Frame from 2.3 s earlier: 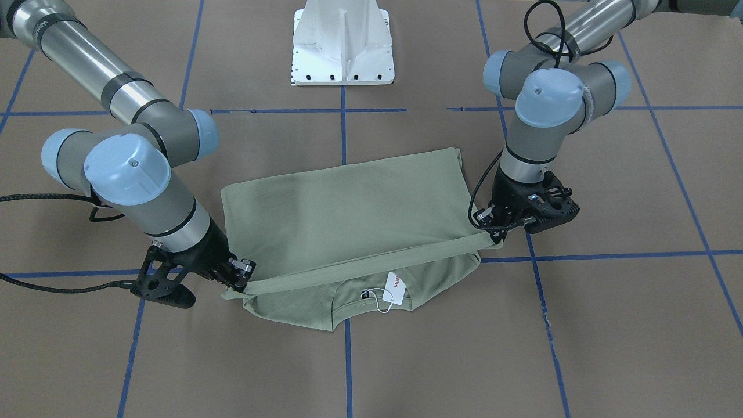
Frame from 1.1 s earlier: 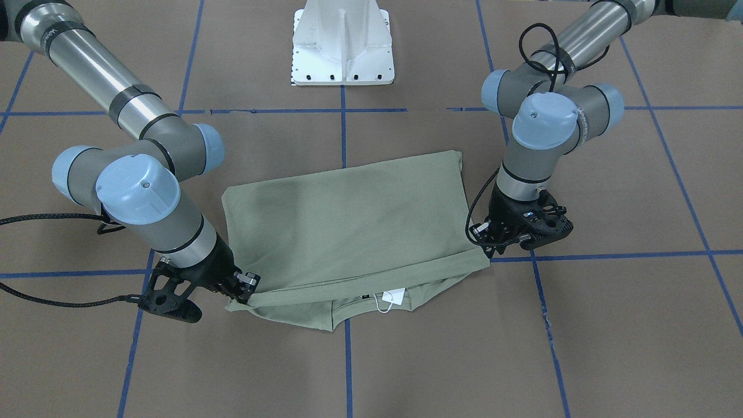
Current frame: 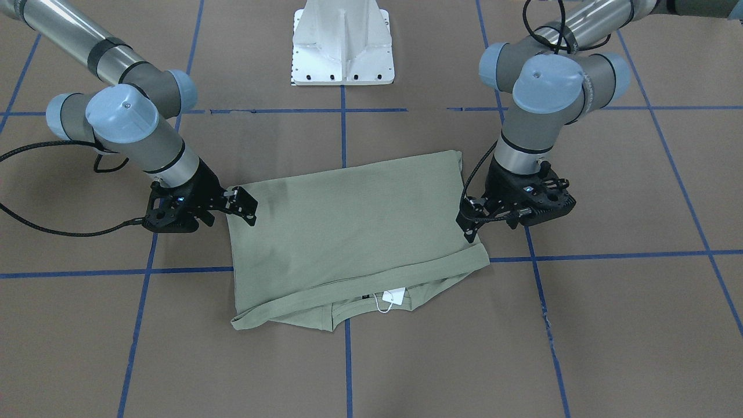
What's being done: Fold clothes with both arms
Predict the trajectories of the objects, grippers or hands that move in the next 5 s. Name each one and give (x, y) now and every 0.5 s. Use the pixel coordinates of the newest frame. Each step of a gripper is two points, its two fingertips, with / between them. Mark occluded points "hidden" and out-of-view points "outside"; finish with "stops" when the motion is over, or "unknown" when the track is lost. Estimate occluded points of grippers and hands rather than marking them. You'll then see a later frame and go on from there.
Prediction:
green T-shirt: (351, 237) (351, 237) (345, 232) (326, 216) (307, 199) (291, 183) (278, 167) (271, 158) (271, 158) (271, 158) (278, 161)
robot's left gripper: (509, 228)/(470, 240) (509, 223)/(469, 235) (509, 222)/(470, 235) (507, 222)/(467, 234) (508, 222)/(468, 234) (510, 223)/(471, 235) (500, 212)/(460, 222) (441, 165)/(405, 172) (403, 129)/(370, 137) (405, 140)/(375, 148) (399, 150)/(381, 155)
robot's right gripper: (253, 223)/(214, 223) (254, 203)/(217, 205) (253, 201)/(229, 202) (240, 199)/(238, 199) (223, 151)/(221, 151) (222, 77)/(220, 77) (235, 56)/(214, 57) (231, 88)/(197, 89) (228, 119)/(194, 118) stops

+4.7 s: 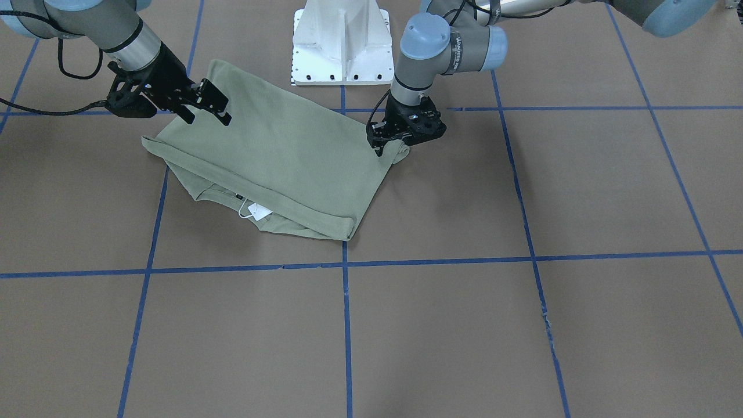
green T-shirt: (271, 158) (284, 164) (298, 171) (310, 196) (322, 228) (327, 242) (331, 247) stops
robot's left gripper: (405, 146)/(377, 154) (394, 154)/(387, 155) (410, 179)/(405, 180) (418, 242)/(414, 243) (404, 308)/(399, 309) (391, 336)/(385, 337) (431, 343)/(387, 348) (483, 294)/(435, 292) (510, 193)/(460, 181) (508, 177)/(458, 165) (508, 179)/(459, 167)
robot's right gripper: (228, 123)/(195, 122) (227, 124)/(193, 123) (224, 126)/(190, 124) (221, 130)/(187, 128) (219, 136)/(186, 133) (221, 138)/(187, 135) (230, 152)/(194, 149) (257, 181)/(214, 181) (270, 206)/(226, 210) (281, 220)/(238, 225) (285, 222)/(244, 228)

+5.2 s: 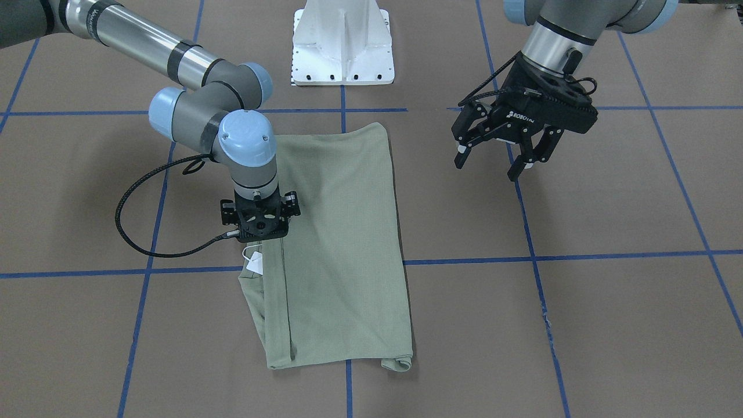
robot's right gripper: (284, 222)/(243, 228) (281, 221)/(241, 227) (277, 223)/(236, 229) (276, 223)/(235, 229) (273, 224)/(231, 230) (262, 226)/(220, 232) (242, 225)/(200, 231) (238, 225)/(194, 231) (266, 241)/(222, 249) (266, 256)/(222, 266) (258, 272)/(213, 283)

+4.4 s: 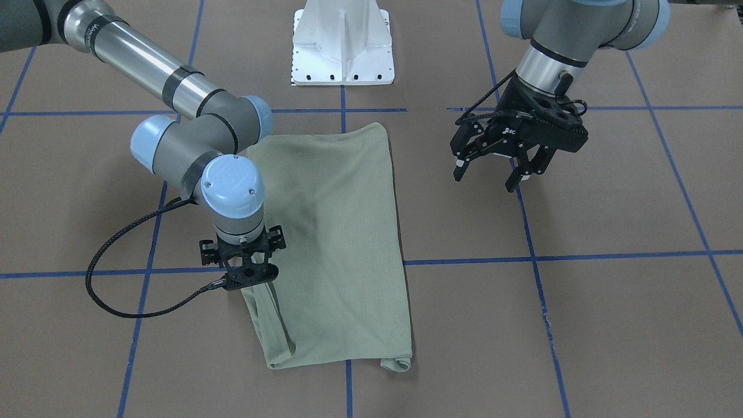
robot's left gripper: (506, 191)/(458, 180) (505, 191)/(458, 180) (505, 191)/(457, 180) (503, 191)/(454, 179) (501, 191)/(453, 179) (498, 190)/(451, 178) (449, 160)/(409, 154) (406, 137)/(372, 140) (394, 137)/(363, 145) (391, 136)/(362, 144) (387, 139)/(365, 146)
robot's right gripper: (267, 254)/(223, 264) (257, 270)/(213, 281) (261, 287)/(217, 298) (253, 301)/(207, 312) (238, 319)/(190, 330) (251, 315)/(201, 328) (245, 249)/(195, 260) (232, 188)/(184, 196) (238, 176)/(191, 182) stops

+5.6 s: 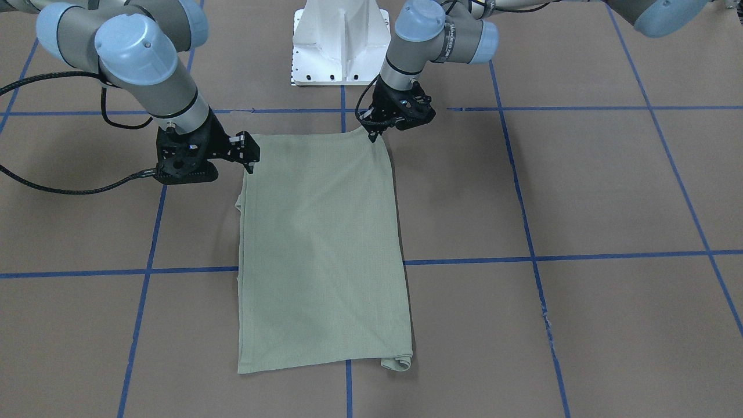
green T-shirt: (323, 250) (323, 249) (323, 248) (323, 247) (324, 246) (324, 245) (324, 245) (324, 245) (327, 233) (332, 212) (337, 190)
robot's left gripper: (374, 140)/(372, 141) (372, 135)/(370, 135) (371, 133)/(368, 133) (369, 131)/(366, 131) (368, 129)/(365, 130) (367, 129)/(365, 129) (367, 129)/(365, 129) (367, 128)/(365, 129) (368, 113)/(366, 113) (378, 67)/(375, 68) (379, 63)/(376, 64)
robot's right gripper: (251, 170)/(206, 173) (292, 150)/(253, 147) (291, 149)/(258, 135) (276, 153)/(246, 136) (277, 152)/(247, 135) (276, 149)/(254, 137) (276, 148)/(260, 140) (274, 147)/(271, 145) (279, 135)/(276, 133) (283, 90)/(280, 89) (283, 93)/(280, 92)

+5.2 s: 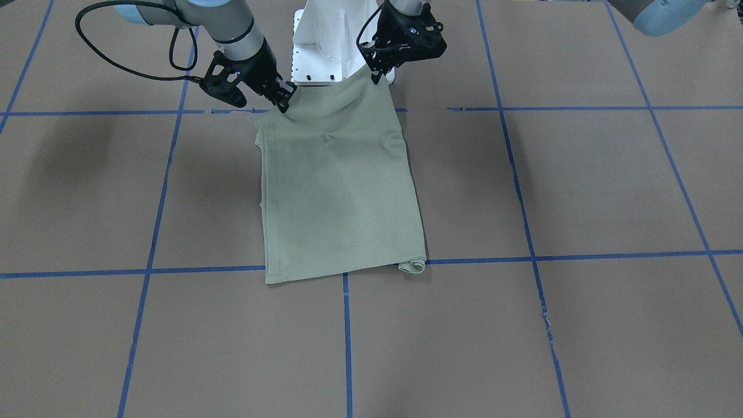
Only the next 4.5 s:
green T-shirt: (339, 183) (340, 204) (341, 219) stops
robot's left gripper: (378, 83)/(375, 84) (386, 160)/(384, 160) (395, 209)/(393, 209) (445, 254)/(419, 263) (492, 263)/(451, 274) (545, 268)/(501, 274) (569, 271)/(524, 276) (577, 267)/(533, 273) (577, 266)/(533, 272) (589, 264)/(544, 268)
robot's right gripper: (285, 111)/(282, 109) (282, 168)/(279, 167) (286, 216)/(283, 214) (282, 260)/(262, 247) (288, 260)/(254, 240) (333, 206)/(294, 198) (356, 195)/(316, 194) (361, 226)/(320, 224) (353, 276)/(310, 273) (328, 301)/(281, 299)

